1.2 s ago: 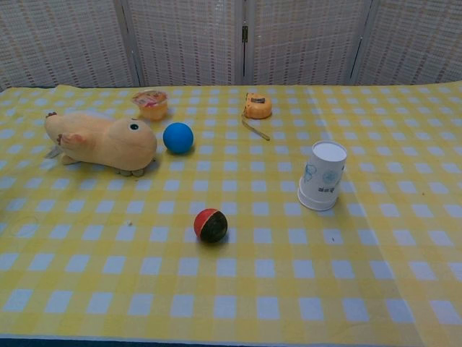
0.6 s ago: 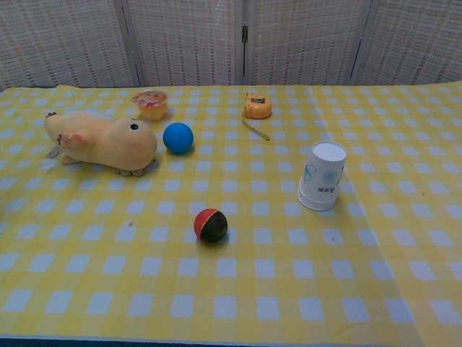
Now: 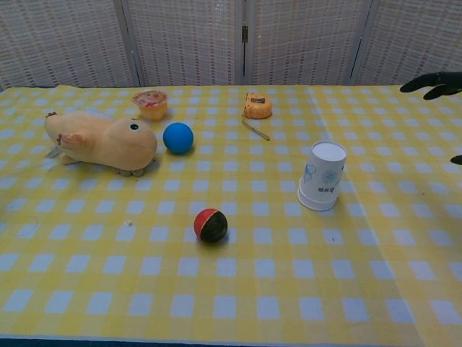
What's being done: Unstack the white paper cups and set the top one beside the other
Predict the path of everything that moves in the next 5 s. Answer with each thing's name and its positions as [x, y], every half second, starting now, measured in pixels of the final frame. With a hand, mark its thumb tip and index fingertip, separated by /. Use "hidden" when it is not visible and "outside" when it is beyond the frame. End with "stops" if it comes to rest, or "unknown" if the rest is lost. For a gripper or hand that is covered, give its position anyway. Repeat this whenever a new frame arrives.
white paper cup with blue flowers: [323, 173] [323, 173] [323, 173] [323, 173] [323, 172] [324, 164] [341, 132] [376, 116] [383, 157] [369, 173] [361, 177]
robot hand: [451, 160]/[401, 90] [386, 166]/[343, 117] [357, 169]/[320, 132] [343, 166]/[312, 141] [338, 163]/[311, 145] [340, 155]/[313, 139] [362, 121]/[333, 103] [400, 104]/[369, 85] [404, 148]/[377, 129] [390, 164]/[363, 145] [386, 167]/[356, 132]

